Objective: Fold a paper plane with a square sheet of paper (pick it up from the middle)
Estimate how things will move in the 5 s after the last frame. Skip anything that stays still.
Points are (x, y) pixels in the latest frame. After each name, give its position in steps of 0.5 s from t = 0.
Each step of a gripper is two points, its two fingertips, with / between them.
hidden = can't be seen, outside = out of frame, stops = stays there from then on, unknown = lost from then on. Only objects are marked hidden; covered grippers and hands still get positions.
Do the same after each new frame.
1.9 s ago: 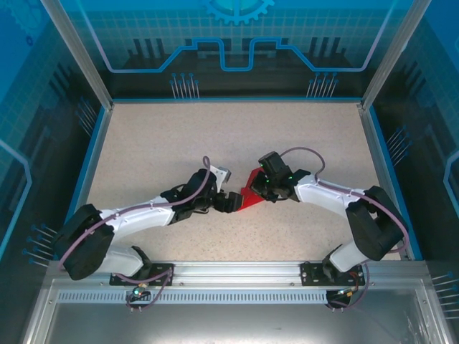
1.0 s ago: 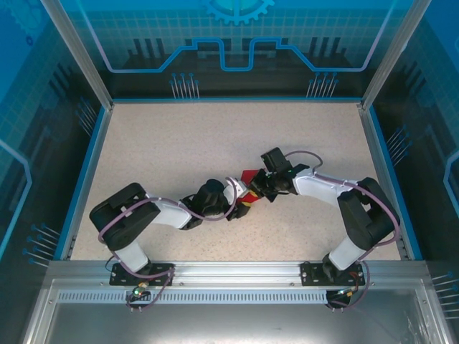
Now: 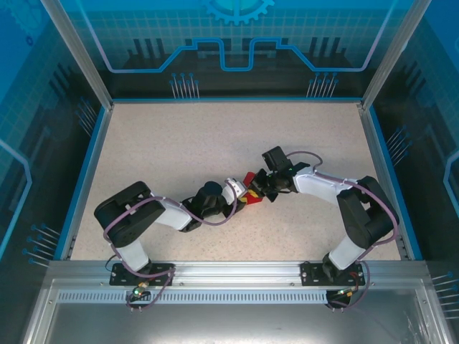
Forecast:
robot's left gripper: (241, 194)/(245, 199) (238, 190)/(246, 201) (242, 193)/(246, 199) (243, 197)/(244, 198) (244, 196)/(245, 197) (244, 199)/(245, 200) (245, 203)/(246, 204) (246, 204)/(248, 205) (240, 198)/(245, 199) (240, 201)/(247, 204) (243, 205)/(248, 208)
robot's right gripper: (251, 192)/(251, 192) (251, 192)/(251, 192) (251, 192)/(251, 192) (249, 185)/(256, 192) (259, 189)/(264, 195) (256, 194)/(258, 196) (257, 201)/(260, 204) (254, 198)/(260, 203) stops

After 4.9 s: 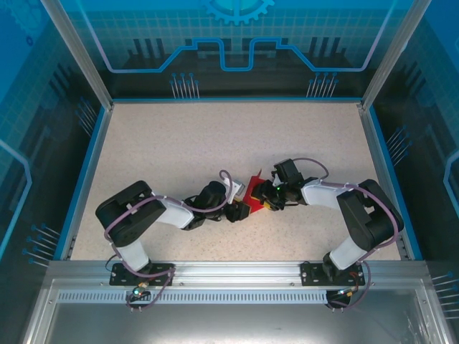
robot's left gripper: (243, 204)/(250, 209) (246, 206)/(247, 207) (250, 207)/(252, 208) (251, 208)/(254, 209) (245, 204)/(252, 208) (247, 203)/(251, 204) (252, 203)/(253, 203) (250, 203)/(251, 203) (248, 203)/(250, 203) (250, 198)/(252, 198) (252, 199)/(253, 199)

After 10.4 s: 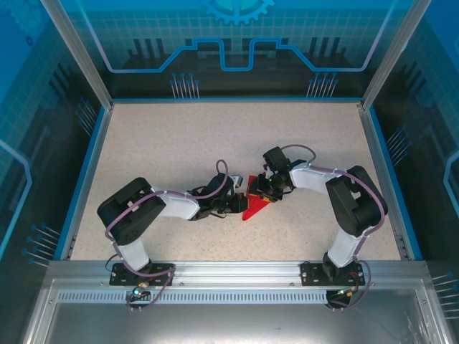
robot's right gripper: (252, 194)/(262, 198) (254, 195)/(261, 198) (253, 195)/(261, 198) (253, 196)/(261, 199) (252, 195)/(261, 199) (252, 195)/(261, 199) (252, 195)/(261, 199) (251, 195)/(261, 199) (251, 193)/(261, 196) (256, 180)/(262, 181) (250, 189)/(252, 189)

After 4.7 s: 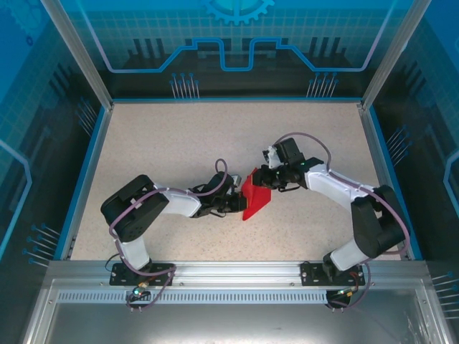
robot's left gripper: (246, 205)/(246, 205) (246, 205)/(246, 205) (246, 205)/(246, 205) (246, 205)/(246, 205) (244, 204)/(246, 204) (237, 193)/(244, 191) (244, 194)/(244, 194) (251, 196)/(251, 196) (251, 193)/(251, 193) (254, 196)/(254, 196) (257, 195)/(257, 195)
robot's right gripper: (252, 182)/(255, 183) (250, 193)/(252, 193) (253, 192)/(255, 193) (254, 188)/(262, 189) (252, 193)/(262, 194) (253, 193)/(262, 194) (251, 192)/(260, 194) (258, 195)/(264, 196) (255, 196)/(261, 198) (263, 192)/(265, 192) (264, 196)/(266, 197)

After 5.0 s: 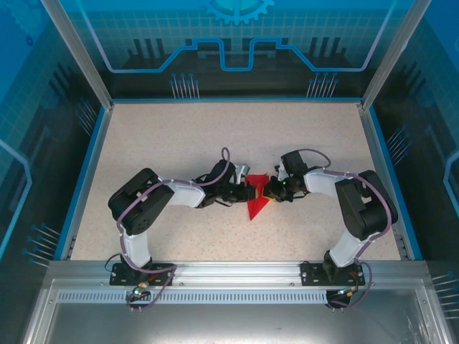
robot's left gripper: (257, 195)/(257, 195) (248, 197)/(250, 197) (247, 196)/(248, 196) (248, 196)/(249, 196) (248, 197)/(249, 197) (244, 191)/(246, 191) (250, 194)/(250, 194) (248, 198)/(248, 198) stops
robot's right gripper: (264, 196)/(266, 197) (263, 195)/(267, 197) (254, 184)/(261, 186) (255, 191)/(264, 193) stops

